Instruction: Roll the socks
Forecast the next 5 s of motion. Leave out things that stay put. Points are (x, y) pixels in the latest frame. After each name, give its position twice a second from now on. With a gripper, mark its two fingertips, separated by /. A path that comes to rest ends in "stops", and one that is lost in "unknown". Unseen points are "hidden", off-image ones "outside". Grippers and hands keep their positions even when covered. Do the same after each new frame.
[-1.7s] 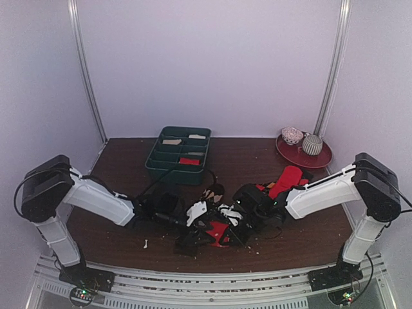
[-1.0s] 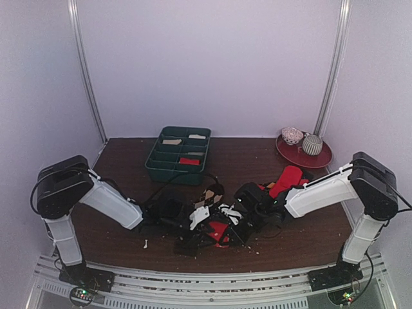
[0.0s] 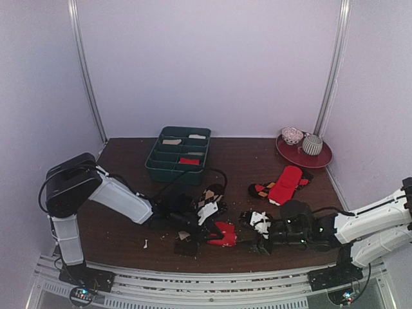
rolled red sock: (221, 234) (221, 234) (220, 234) (217, 233) (216, 233) (215, 235) stops
left gripper: (223, 238)/(222, 235) (222, 238)/(222, 235) (221, 238)/(220, 234) (215, 241)/(213, 235) (210, 238)/(208, 233) (209, 238)/(207, 229) (209, 238)/(207, 231) stops
right gripper: (241, 246)/(238, 242) (230, 249)/(229, 238) (222, 247)/(223, 236) (220, 244)/(222, 236) (218, 242)/(221, 236) (216, 242)/(218, 237) (215, 242)/(218, 237) (217, 241)/(218, 237) (217, 243)/(217, 238) (215, 245)/(215, 239) (212, 242)/(213, 237)

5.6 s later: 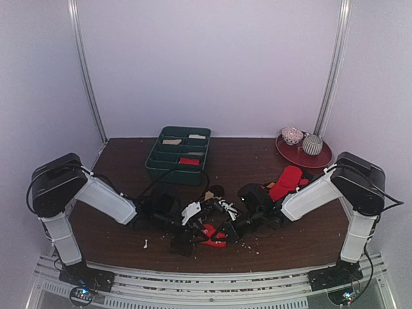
rolled red sock: (213, 236) (216, 206) (192, 159) (187, 163) (187, 167) (190, 177) (197, 180) (200, 182) stops
green divided organizer tray: (179, 155) (179, 155) (179, 155) (179, 155) (180, 158) (182, 166) (195, 166) (201, 165) stops
left gripper: (209, 239)/(206, 232) (195, 214)/(195, 208) (163, 181)/(167, 171) (148, 177)/(151, 162) (150, 182)/(154, 168) (151, 183)/(155, 168) (152, 183)/(157, 170) (152, 183)/(157, 170) (153, 184)/(158, 171) (154, 186)/(160, 173) (159, 194)/(165, 184)
right gripper: (212, 240)/(213, 236) (216, 211)/(218, 206) (194, 164)/(195, 159) (190, 168)/(191, 163) (190, 172)/(191, 167) (194, 181)/(194, 175) (196, 182)/(198, 177) (196, 180)/(206, 182) (196, 175)/(211, 184) (203, 172)/(213, 179) (226, 173)/(226, 169)

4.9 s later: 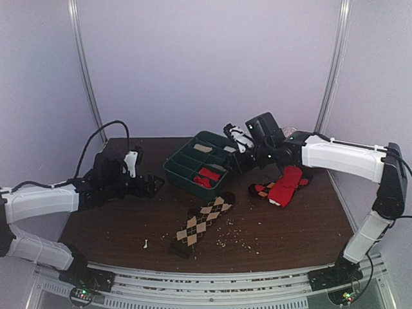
rolled red sock: (202, 182) (202, 182) (190, 176) (183, 171) (183, 171) (189, 168) hidden (191, 167) stops
brown argyle socks: (201, 223) (201, 223) (201, 223) (201, 223) (201, 223) (201, 223) (201, 223) (201, 223) (201, 223) (204, 223) (211, 223)
green divided organizer tray: (203, 165) (203, 165) (197, 160) (193, 157) (193, 156) (196, 154) stops
left gripper: (158, 191)/(164, 181) (165, 218)/(172, 210) (164, 223)/(171, 215) (161, 219)/(168, 211) (177, 202)/(181, 195) (198, 192)/(202, 185) (213, 184)/(218, 178) (187, 209)/(194, 203) (160, 218)/(166, 211) (157, 224)/(163, 216) (164, 226)/(170, 219)
right gripper: (227, 171)/(225, 165) (221, 191)/(229, 199) (220, 177)/(224, 175) (224, 164)/(225, 156) (241, 164)/(239, 155) (255, 174)/(251, 165) (253, 184)/(248, 175) (227, 203)/(223, 195) (188, 232)/(183, 223) (191, 251)/(188, 244) (205, 256)/(204, 251)

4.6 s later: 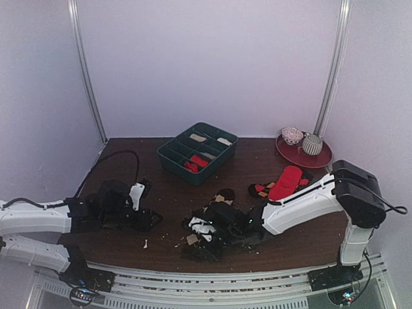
brown argyle socks: (205, 223) (213, 223) stops
left gripper: (156, 225)/(162, 218) (167, 226)/(174, 219) (172, 227)/(179, 221) (174, 229)/(181, 223) (179, 239)/(186, 233) (196, 253)/(201, 247) (202, 257)/(208, 250) (203, 255)/(208, 250) (205, 253)/(208, 249) stops
right gripper: (192, 257)/(190, 250) (211, 256)/(210, 252) (224, 263)/(222, 259) (218, 265)/(216, 258) (213, 258)/(214, 253) (215, 253)/(216, 248) (214, 253)/(216, 248) (214, 253)/(216, 248) (221, 249)/(222, 245) (222, 252)/(223, 246) (215, 255)/(215, 249)

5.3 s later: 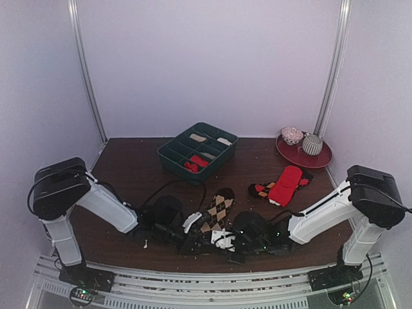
brown argyle socks: (214, 221) (213, 225) (213, 226) (213, 227) (216, 224) (216, 224) (216, 223) (216, 224) (218, 227) stops
left gripper: (205, 252)/(207, 248) (200, 241)/(204, 235) (199, 253)/(204, 247) (201, 257)/(205, 253) (208, 253)/(210, 249) (208, 253)/(211, 249) (209, 252)/(211, 248) (207, 253)/(210, 249) (197, 249)/(202, 245) (183, 250)/(192, 242) (198, 259)/(203, 250)
right gripper: (212, 254)/(212, 248) (209, 256)/(210, 251) (210, 256)/(211, 251) (210, 256)/(211, 251) (222, 256)/(220, 250) (223, 263)/(219, 255) (220, 267)/(215, 257) (217, 258)/(216, 251) stops

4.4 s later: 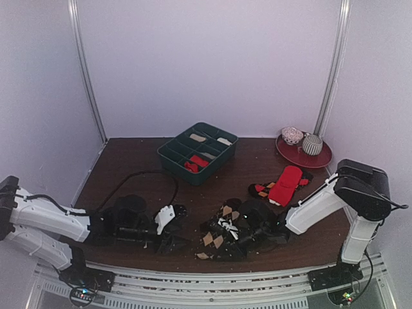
brown argyle socks: (218, 230) (219, 230) (219, 230) (221, 230) (222, 230) (221, 229) (220, 229) (222, 229) (223, 229) stops
left gripper: (181, 249)/(191, 241) (196, 258)/(201, 249) (208, 265)/(210, 256) (211, 261)/(214, 255) (211, 258)/(214, 254) (210, 257)/(212, 253) (209, 257)/(212, 252) (202, 255)/(207, 250) (208, 262)/(209, 255) (213, 260)/(215, 254) (216, 254)/(219, 250)
right gripper: (215, 259)/(216, 254) (216, 258)/(217, 253) (217, 258)/(218, 253) (221, 258)/(222, 253) (227, 258)/(228, 252) (225, 257)/(226, 250) (218, 256)/(218, 250) (219, 255)/(220, 250) (219, 254)/(221, 250) (221, 256)/(223, 251) (230, 252)/(230, 247)

